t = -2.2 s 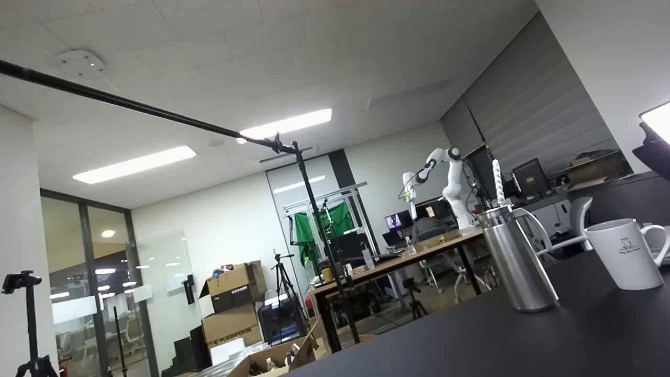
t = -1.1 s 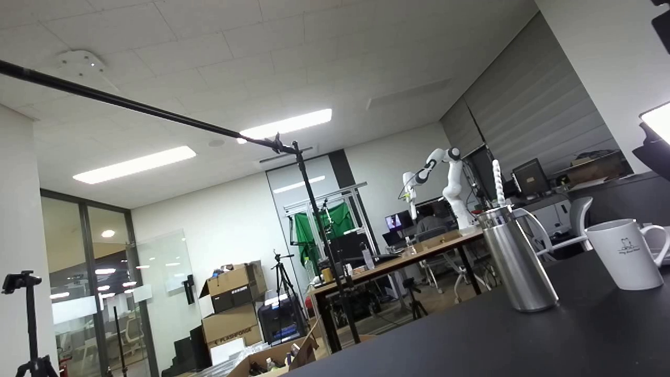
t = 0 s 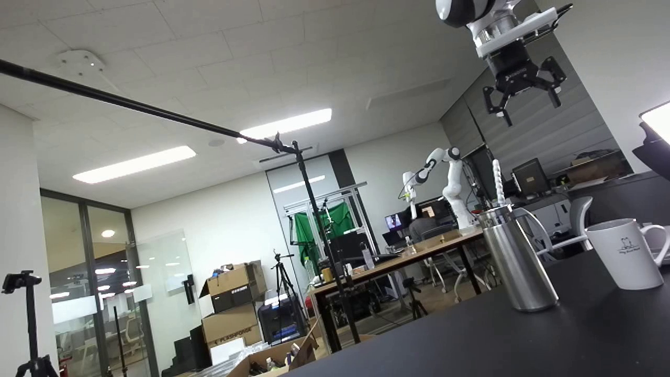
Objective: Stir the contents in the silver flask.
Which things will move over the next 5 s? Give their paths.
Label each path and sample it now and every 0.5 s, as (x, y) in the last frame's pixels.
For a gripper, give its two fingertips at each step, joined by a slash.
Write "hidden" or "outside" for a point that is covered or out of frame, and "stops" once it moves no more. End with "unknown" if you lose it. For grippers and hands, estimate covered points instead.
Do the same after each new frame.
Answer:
white twisted stirrer: (502, 209) (502, 209) (502, 209) (502, 209) (502, 209) (502, 209) (503, 209) (506, 210) (506, 212) (499, 207) (491, 192)
gripper: (556, 108)/(513, 125) (558, 109)/(514, 127) (557, 115)/(513, 133) (520, 152)/(480, 162) (514, 161)/(476, 169) (529, 163)/(489, 175) (524, 173)/(491, 183) (515, 181)/(503, 185) (504, 185)/(497, 187) (495, 182)/(489, 184) (479, 148)/(473, 151)

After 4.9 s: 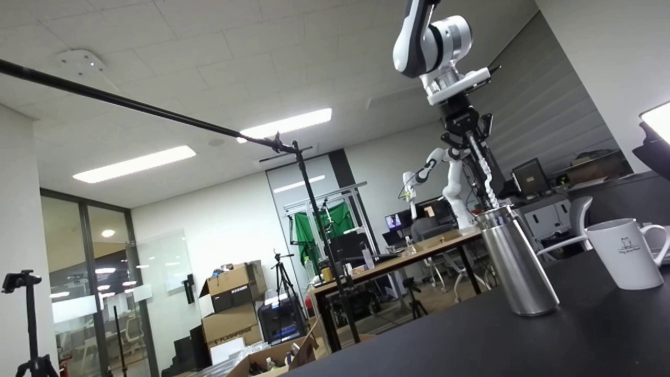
white twisted stirrer: (491, 192) (493, 194) (497, 205) (496, 189) (504, 207) (494, 184) (505, 208) (490, 189) (501, 200) (501, 199) (496, 188)
gripper: (483, 158)/(477, 160) (485, 158)/(479, 160) (495, 180)/(490, 182) (481, 150)/(475, 152) (503, 183)/(498, 185) (478, 148)/(473, 150) (504, 185)/(499, 188) (480, 150)/(474, 152) (500, 180)/(495, 183) (488, 159)/(482, 162) (492, 166)/(487, 168)

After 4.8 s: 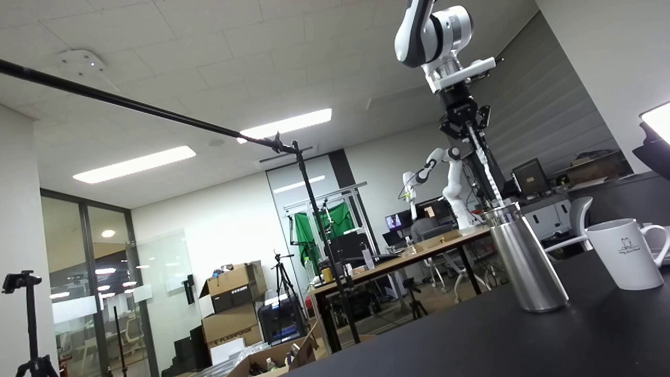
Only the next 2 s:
white twisted stirrer: (494, 184) (498, 195) (496, 188) (508, 204) (515, 213)
gripper: (480, 148)/(475, 150) (504, 185)/(498, 187) (486, 153)/(481, 155) (511, 185)/(505, 188) (514, 170)/(498, 178)

